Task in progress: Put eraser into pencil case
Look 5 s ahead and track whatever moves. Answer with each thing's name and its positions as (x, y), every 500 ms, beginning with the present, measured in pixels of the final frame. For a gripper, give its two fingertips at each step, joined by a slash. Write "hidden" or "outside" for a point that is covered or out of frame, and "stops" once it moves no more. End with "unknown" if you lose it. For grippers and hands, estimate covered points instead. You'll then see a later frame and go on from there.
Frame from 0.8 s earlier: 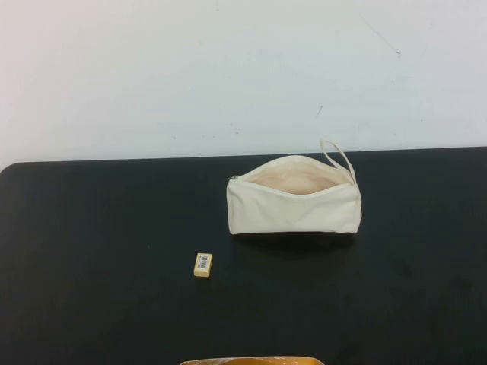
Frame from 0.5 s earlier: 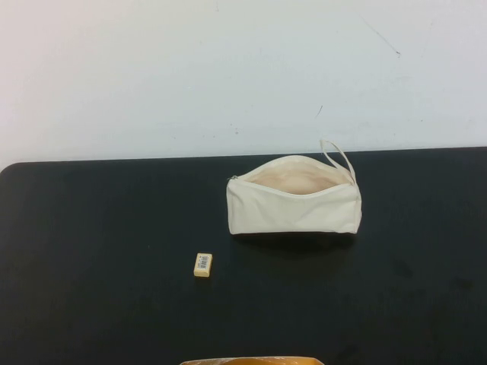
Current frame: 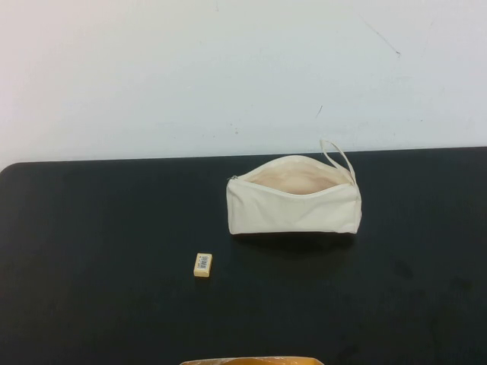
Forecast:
small yellow eraser: (202, 265) (202, 265) (202, 265) (202, 265) (202, 265) (202, 265) (202, 265) (202, 267) hidden (312, 147) hidden
robot's left gripper: outside outside (18, 331)/(18, 331) (40, 271)/(40, 271) (128, 267)/(128, 267) (171, 240)/(188, 247) (192, 261)/(226, 271) (209, 265)/(223, 268) (210, 215)/(224, 218) (316, 137)/(329, 143) (307, 156)/(336, 169)

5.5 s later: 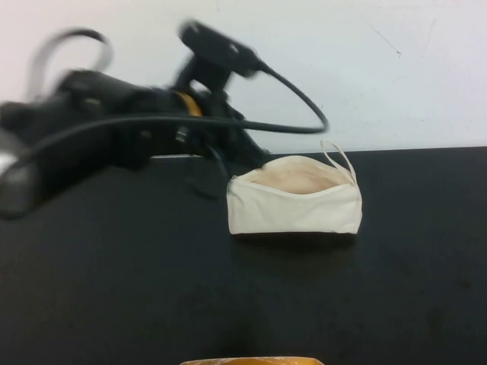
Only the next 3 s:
robot's left gripper: (251, 123)/(253, 124) (168, 147)/(168, 147) (76, 163)/(76, 163) outside outside outside outside

